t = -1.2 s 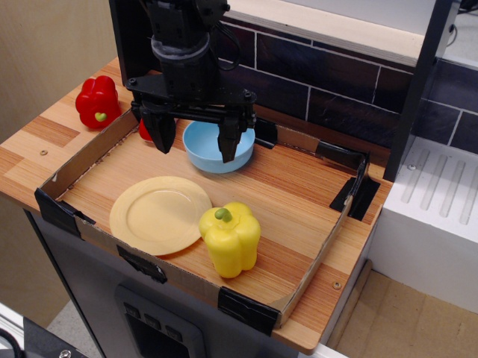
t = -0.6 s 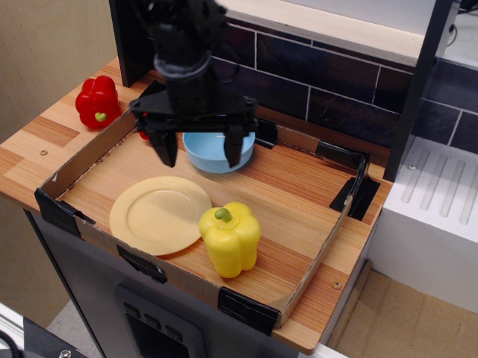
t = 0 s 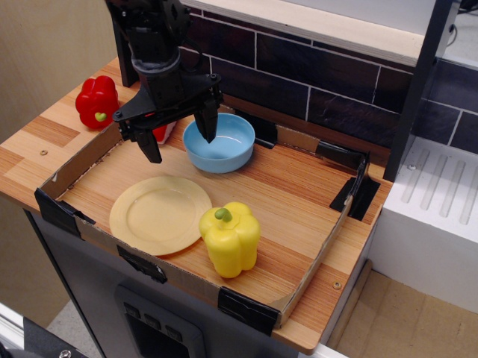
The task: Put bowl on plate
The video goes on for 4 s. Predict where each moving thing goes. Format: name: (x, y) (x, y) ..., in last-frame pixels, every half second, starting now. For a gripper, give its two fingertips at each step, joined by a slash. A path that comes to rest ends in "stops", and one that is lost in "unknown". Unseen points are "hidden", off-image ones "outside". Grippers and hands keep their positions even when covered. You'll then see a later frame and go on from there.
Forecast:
light blue bowl: (219, 143) (215, 143) (217, 145) (205, 147) (179, 160) (156, 180) (155, 188) (155, 194) (155, 198)
black robot gripper: (156, 163)/(209, 142) (165, 167)/(197, 152) (184, 169)/(196, 161) (164, 169)/(177, 162) (134, 180)/(149, 174) (112, 197)/(126, 194) (102, 187)/(133, 183) (91, 173)/(144, 167) (84, 164)/(151, 157)

